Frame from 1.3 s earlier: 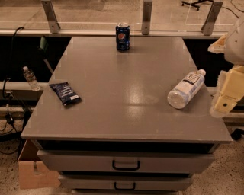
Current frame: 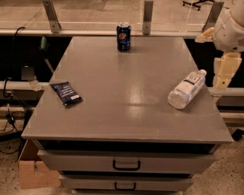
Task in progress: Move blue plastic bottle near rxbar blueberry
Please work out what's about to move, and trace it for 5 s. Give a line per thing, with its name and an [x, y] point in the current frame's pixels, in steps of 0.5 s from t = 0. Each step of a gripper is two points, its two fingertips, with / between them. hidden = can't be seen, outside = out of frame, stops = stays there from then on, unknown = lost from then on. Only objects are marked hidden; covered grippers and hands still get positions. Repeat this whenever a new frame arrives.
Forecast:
clear plastic bottle with blue and white label: [186, 89] [186, 89] [186, 89] [186, 89] [186, 89] [184, 89] [183, 88] [182, 81] [173, 76] [159, 71] [145, 67]
robot gripper: [196, 40]/[218, 90] [196, 46]/[221, 91] [192, 54]/[218, 97] [185, 61]/[213, 102] [183, 69]/[207, 101] [184, 77]/[199, 97] [185, 79]/[196, 95] [188, 72]/[199, 88] [180, 66]/[191, 83] [167, 62]/[177, 79] [155, 57]/[164, 75]

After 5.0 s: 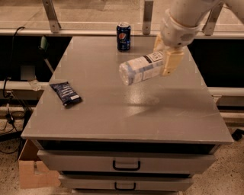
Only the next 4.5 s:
clear plastic bottle with blue and white label: [145, 67] [123, 67] [108, 68] [101, 71] [98, 75] [98, 76] [103, 77] stops
robot gripper: [155, 57]/[164, 75] [133, 57]/[141, 74] [120, 59]/[126, 76] [113, 62]/[118, 79] [109, 66]/[115, 83] [108, 67]/[113, 84] [106, 59]/[116, 91] [110, 55]/[122, 95] [120, 50]/[133, 94] [129, 46]/[142, 92]

